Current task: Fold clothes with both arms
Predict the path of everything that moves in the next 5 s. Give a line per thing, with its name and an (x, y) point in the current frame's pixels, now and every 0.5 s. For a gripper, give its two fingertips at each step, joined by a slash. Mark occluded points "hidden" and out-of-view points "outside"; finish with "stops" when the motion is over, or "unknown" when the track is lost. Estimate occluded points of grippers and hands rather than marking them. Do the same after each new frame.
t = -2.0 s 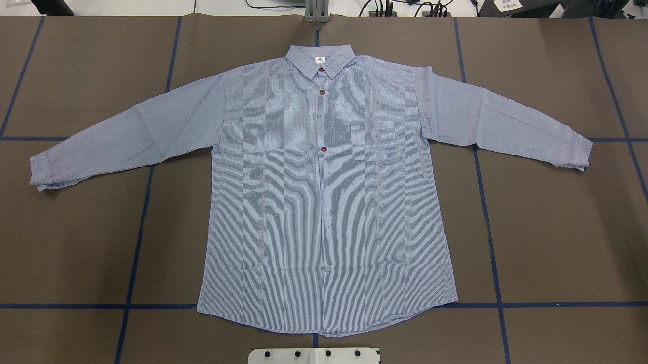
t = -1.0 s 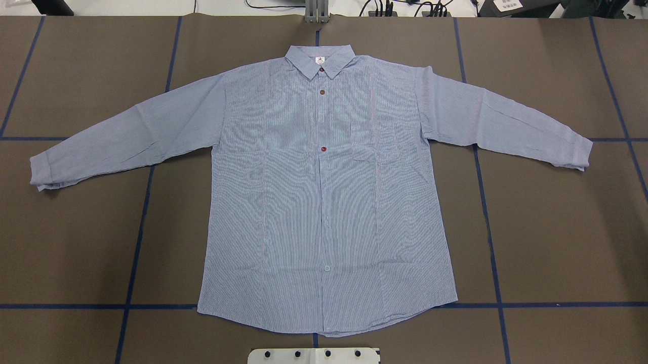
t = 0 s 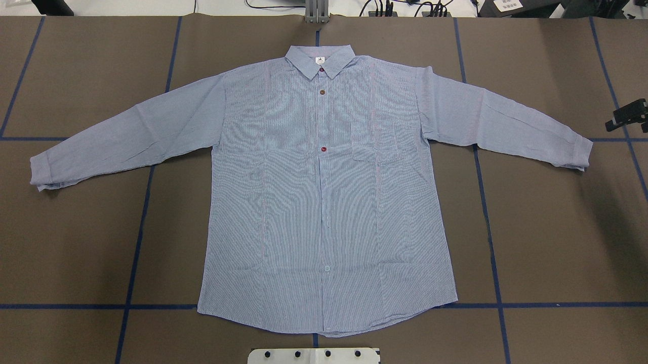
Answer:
blue striped shirt: (320, 187) (320, 187) (320, 187) (320, 187) (320, 187) (320, 187) (314, 188) (306, 189) (301, 191) stops
robot's right gripper: (600, 130)/(634, 135) (570, 141)/(601, 158) (569, 149)/(598, 167) (568, 154)/(595, 170) (571, 160)/(585, 168) (565, 148)/(566, 148) (499, 99)/(500, 100) (391, 85)/(392, 85) (307, 88)/(308, 88) (286, 98)/(287, 98) (270, 108)/(290, 115)

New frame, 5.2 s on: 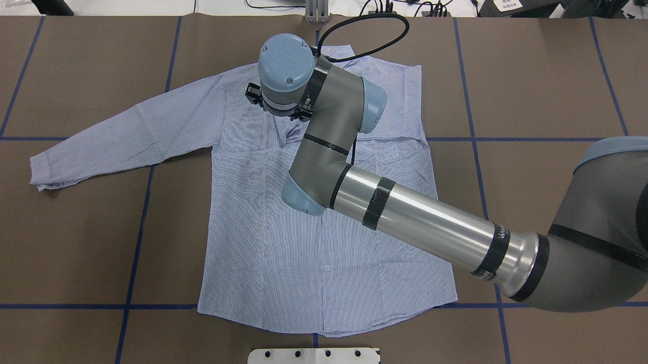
robot's left gripper: outside outside outside outside outside outside/(14, 88) outside/(6, 122) outside/(22, 151) outside/(25, 165) (7, 174)/(34, 166) (24, 186)/(50, 177)
robot's right gripper: (264, 110)/(295, 120) (271, 117)/(308, 127) (281, 113)/(319, 122) (295, 110)/(334, 116) (325, 103)/(367, 106) (377, 81)/(422, 82) (405, 72)/(448, 74) (409, 75)/(452, 78) (408, 81)/(450, 84) (410, 84)/(451, 87) (412, 85)/(453, 88)

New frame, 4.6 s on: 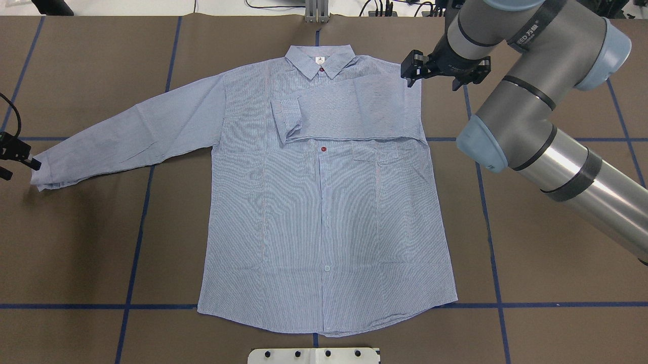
blue striped shirt: (301, 191) (301, 191) (301, 191) (302, 191) (308, 192) (316, 194) (323, 196) stops
robot's left gripper: (13, 178)/(39, 169) (28, 188)/(53, 179) (39, 191)/(51, 187) (56, 177)/(56, 177) (114, 121)/(114, 120) (212, 95)/(212, 95) (317, 99)/(317, 99) (363, 104)/(363, 103) (373, 109)/(374, 108) (365, 117)/(391, 91) (338, 125)/(371, 93)
robot's right gripper: (411, 84)/(452, 87) (412, 85)/(453, 88) (413, 86)/(454, 89) (417, 87)/(458, 90) (443, 89)/(483, 90) (476, 85)/(517, 86) (504, 86)/(545, 87) (508, 88)/(549, 89) (509, 89)/(549, 91) (500, 92)/(541, 95) (462, 135)/(502, 146)

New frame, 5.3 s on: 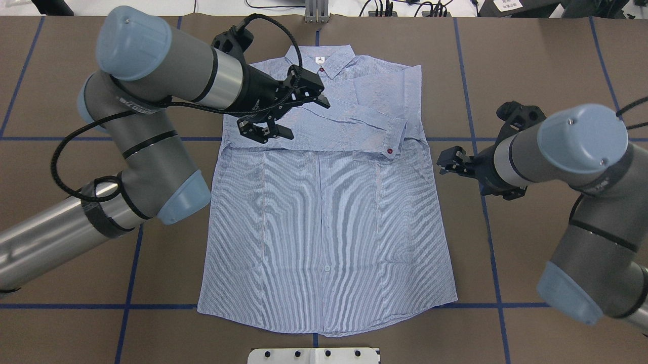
robot's left gripper: (292, 133)/(325, 104) (193, 116)/(223, 96) (155, 99)/(185, 81) (153, 97)/(182, 79) (152, 98)/(181, 80) (151, 99)/(180, 81) (150, 99)/(179, 82) (147, 102)/(175, 84) (146, 146)/(180, 128) (159, 238)/(193, 221) (174, 289)/(211, 269)
robot's right gripper: (444, 171)/(482, 190) (445, 230)/(479, 254) (447, 266)/(478, 293) (444, 281)/(471, 306) (440, 286)/(465, 309) (439, 288)/(460, 306) (444, 290)/(457, 302) (451, 295)/(451, 295) stops

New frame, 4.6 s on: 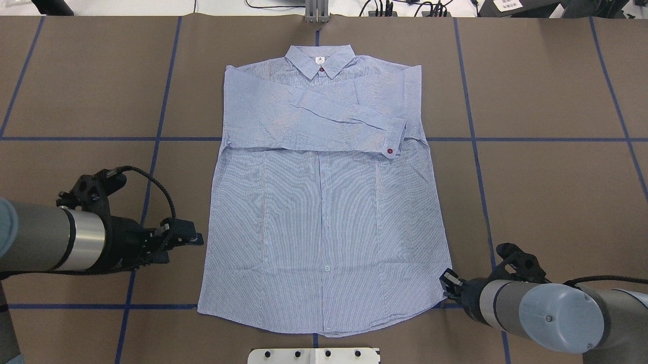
blue striped shirt: (325, 198) (325, 198) (325, 198) (325, 198) (325, 198) (325, 198) (325, 198) (325, 198) (325, 198) (325, 199) (325, 174)
robot's left gripper: (167, 255)/(201, 238) (176, 296)/(212, 276) (183, 300)/(211, 285) (189, 314)/(217, 299) (192, 320)/(219, 305) (194, 318)/(218, 304) (193, 314)/(218, 300) (194, 312)/(217, 299) (205, 305)/(210, 302) (210, 304)/(211, 303) (214, 251)/(215, 251)
robot's right gripper: (448, 292)/(448, 292) (448, 290)/(448, 290) (448, 289)/(449, 290) (449, 289)/(449, 289) (449, 289)/(450, 289) (450, 289)/(451, 289) (450, 289)/(451, 289) (450, 289)/(451, 289) (450, 289)/(451, 289) (450, 279)/(450, 279) (458, 231)/(459, 231)

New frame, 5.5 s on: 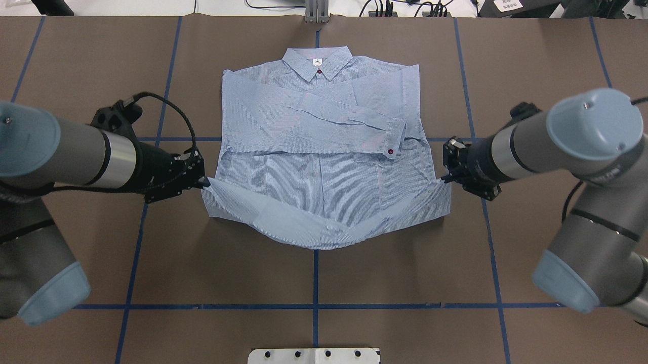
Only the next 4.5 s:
blue striped shirt: (324, 151) (323, 140) (321, 129) (320, 118) stops
robot's left gripper: (203, 168)/(204, 167) (200, 123)/(201, 122) (207, 92)/(208, 92) (213, 71)/(214, 70) (213, 69)/(213, 69) (211, 72)/(217, 66) (212, 69)/(221, 60) (212, 65)/(222, 56) (210, 66)/(220, 57) (206, 69)/(216, 60)
robot's right gripper: (444, 161)/(444, 161) (453, 98)/(453, 98) (441, 75)/(441, 76) (429, 67)/(429, 67) (426, 72)/(427, 72) (421, 72)/(425, 76) (414, 66)/(429, 79) (425, 110)/(442, 132) (428, 143)/(445, 167) (422, 151)/(438, 172)

